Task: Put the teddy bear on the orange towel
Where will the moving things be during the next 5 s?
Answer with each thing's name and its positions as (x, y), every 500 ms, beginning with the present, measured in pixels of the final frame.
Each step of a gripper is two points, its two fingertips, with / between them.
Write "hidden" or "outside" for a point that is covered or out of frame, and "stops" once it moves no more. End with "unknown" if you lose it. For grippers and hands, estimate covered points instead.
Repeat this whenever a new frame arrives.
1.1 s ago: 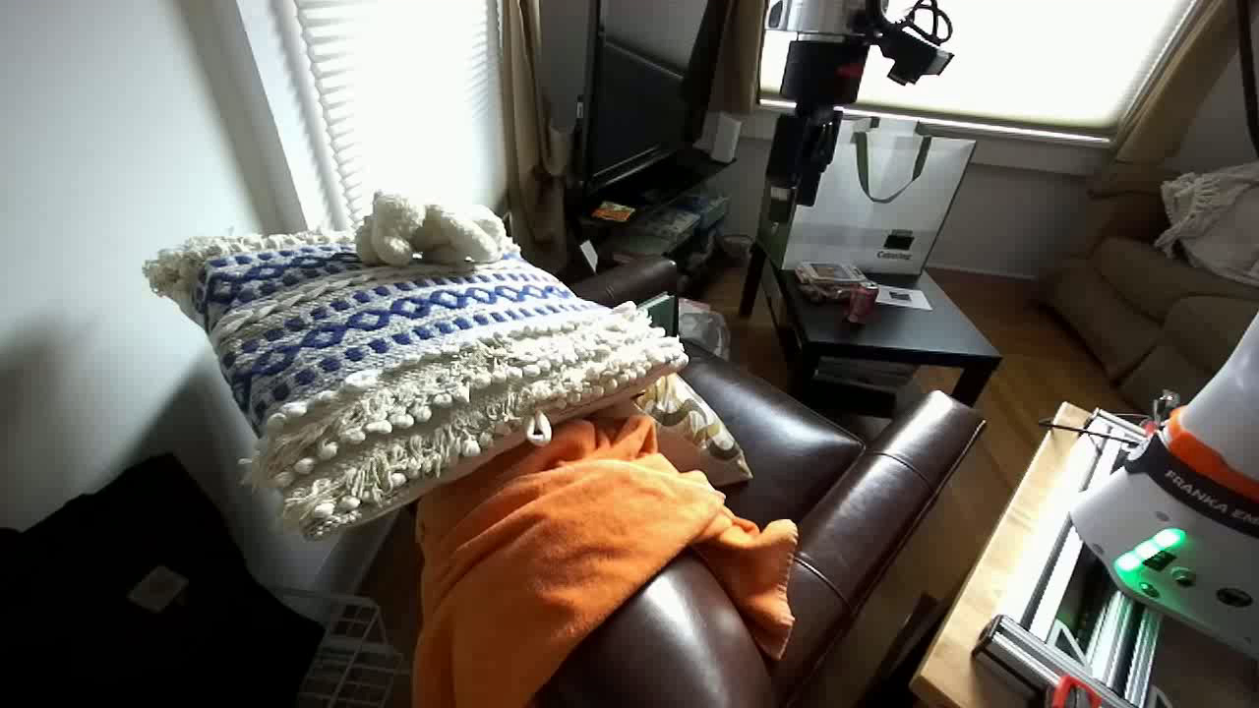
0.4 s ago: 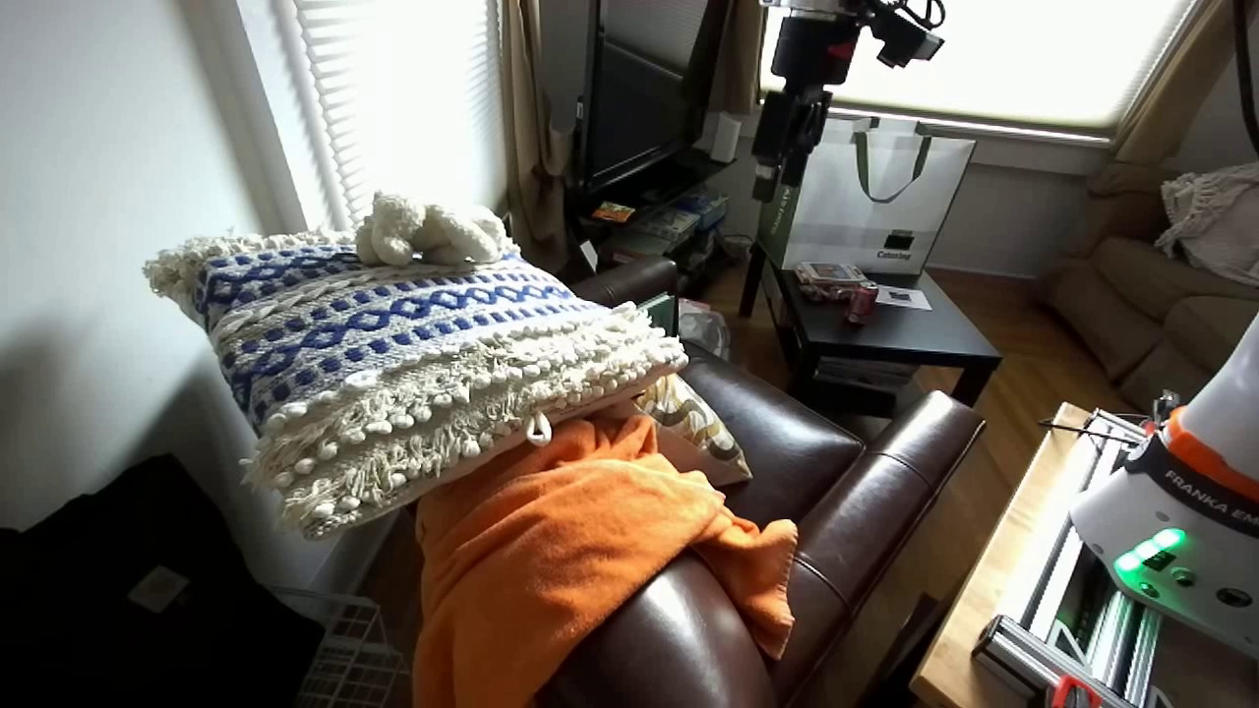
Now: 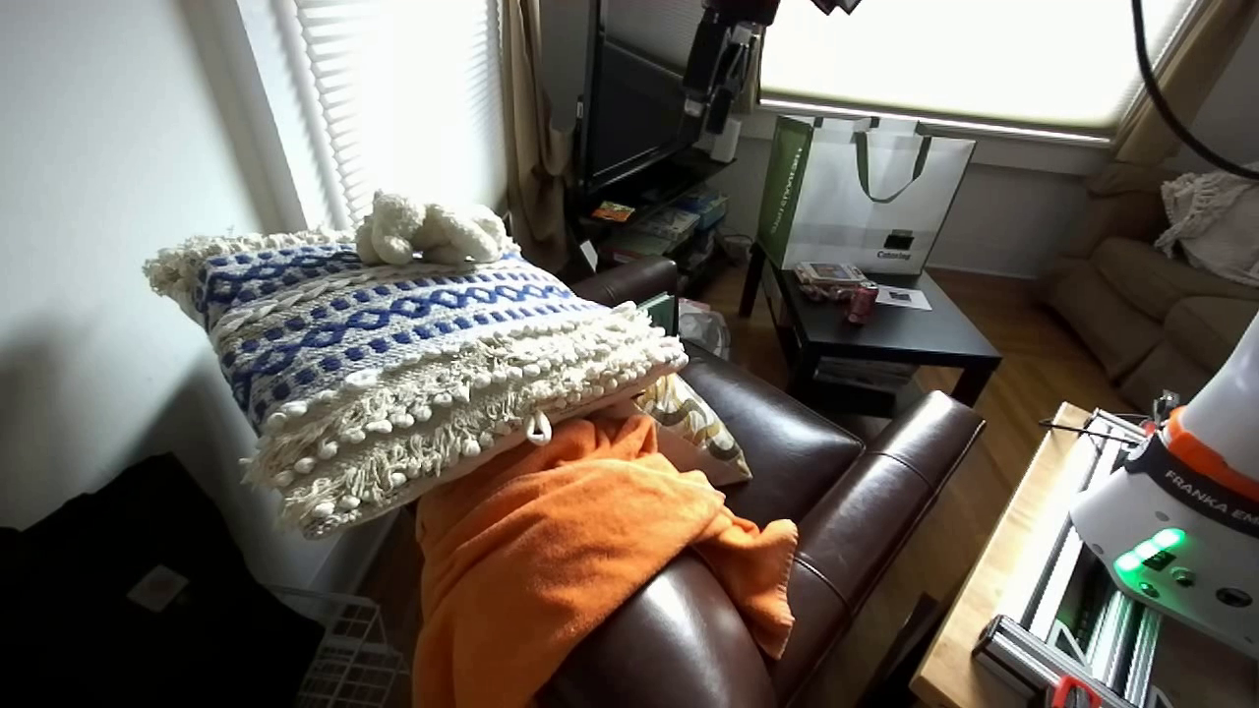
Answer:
white teddy bear: (431, 230) (431, 230) (431, 230) (431, 230) (429, 231) (428, 232) (433, 233) (439, 227) (475, 137) (525, 148) (519, 176)
gripper: (710, 133)/(689, 142) (635, 144)/(629, 151) (608, 151)/(612, 159) (546, 177)/(566, 199) (494, 192)/(510, 220) (483, 235)/(498, 254) (495, 240)/(500, 245) (494, 220)/(495, 221) (526, 104)/(525, 104) (575, 124)/(573, 123) (560, 146)/(558, 144)

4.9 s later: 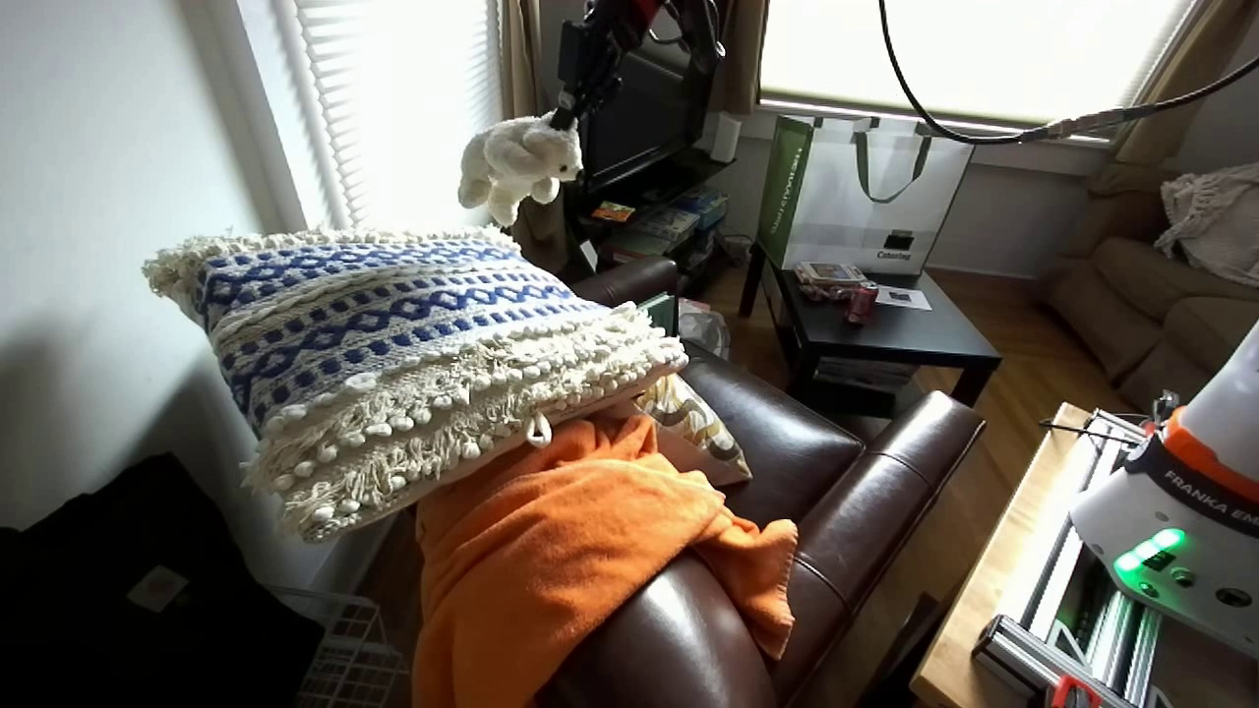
white teddy bear: (517, 165) (525, 206) (548, 233) (647, 314) (689, 378) (686, 412) (646, 427) (578, 438) (579, 460) (592, 479) (600, 490)
gripper: (562, 137)/(560, 135) (578, 178)/(577, 176) (594, 191)/(593, 189) (703, 251)/(706, 249) (744, 332)/(749, 331) (733, 338)/(738, 337) (682, 347)/(688, 347) (598, 347)/(605, 347) (615, 381)/(622, 381) (623, 408)/(655, 404) (584, 345)/(652, 347)

